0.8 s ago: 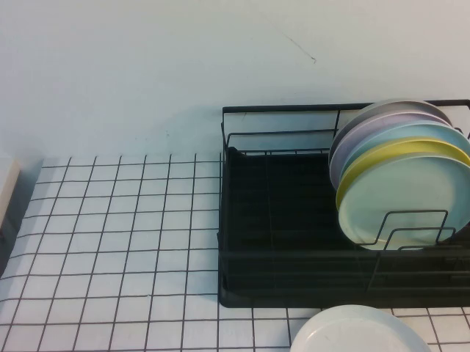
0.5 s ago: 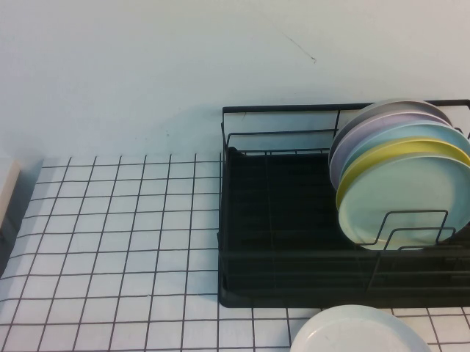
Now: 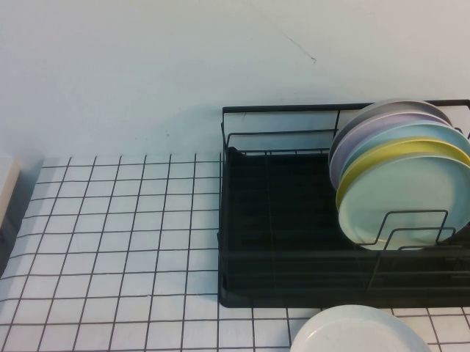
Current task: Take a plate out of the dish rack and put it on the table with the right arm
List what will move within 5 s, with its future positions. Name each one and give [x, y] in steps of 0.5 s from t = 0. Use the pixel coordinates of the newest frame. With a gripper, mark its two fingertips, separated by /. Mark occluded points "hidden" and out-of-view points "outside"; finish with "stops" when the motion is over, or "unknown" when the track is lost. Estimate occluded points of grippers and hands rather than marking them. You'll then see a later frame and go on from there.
mint green plate: [406, 202] [406, 202] [406, 202] [406, 202] [406, 202] [406, 202] [406, 202] [406, 202] [406, 202] [406, 202] [410, 190]
robot's right gripper: outside outside outside outside outside outside outside outside [460, 161]/outside [426, 163]/[432, 133] [409, 163]/[413, 143]

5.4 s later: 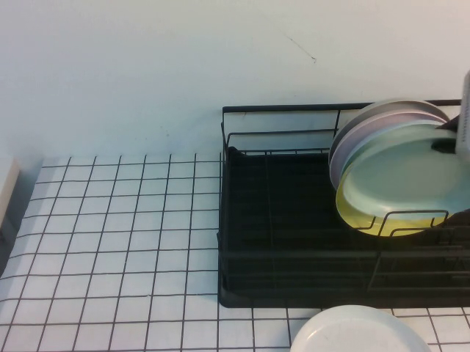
mint green plate: [414, 174] [416, 266] [414, 339] [396, 338] [379, 337] [365, 338] [364, 344] [363, 351] stops
robot's right gripper: [433, 128]/[435, 118] outside outside [444, 347]/[450, 346] [409, 318]/[420, 314] [399, 323]/[414, 311] [430, 315]/[442, 295] [460, 249]/[460, 248] outside outside outside

